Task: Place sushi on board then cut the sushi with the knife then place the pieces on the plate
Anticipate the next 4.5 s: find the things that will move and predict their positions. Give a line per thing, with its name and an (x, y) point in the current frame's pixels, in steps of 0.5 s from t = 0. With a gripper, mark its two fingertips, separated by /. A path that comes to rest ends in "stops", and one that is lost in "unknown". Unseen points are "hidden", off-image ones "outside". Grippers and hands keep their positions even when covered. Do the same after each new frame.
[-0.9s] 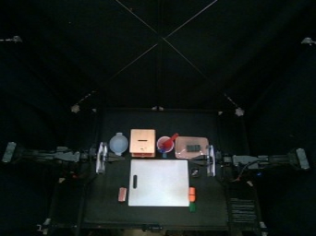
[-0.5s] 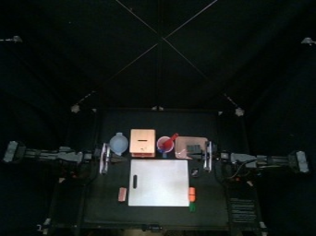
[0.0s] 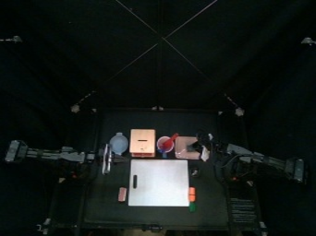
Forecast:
dark toy sushi roll: (194, 148) (194, 148) (194, 148) (194, 148) (194, 148) (193, 148) (193, 151) (189, 155) (183, 164) (177, 169)
robot's left gripper: (126, 159)/(126, 160) (127, 159)/(127, 159) (127, 158)/(127, 158) (127, 158)/(127, 158) (127, 157)/(127, 158) (127, 157)/(127, 158) (127, 157)/(127, 157) (128, 153)/(128, 154) stops
robot's right gripper: (190, 146)/(190, 145) (192, 152)/(195, 142) (194, 151)/(196, 140) (194, 152)/(195, 142) (193, 152)/(194, 142) (192, 153)/(194, 146) (192, 156)/(195, 149) (188, 159)/(192, 154) (181, 167)/(187, 163) (172, 174)/(178, 172)

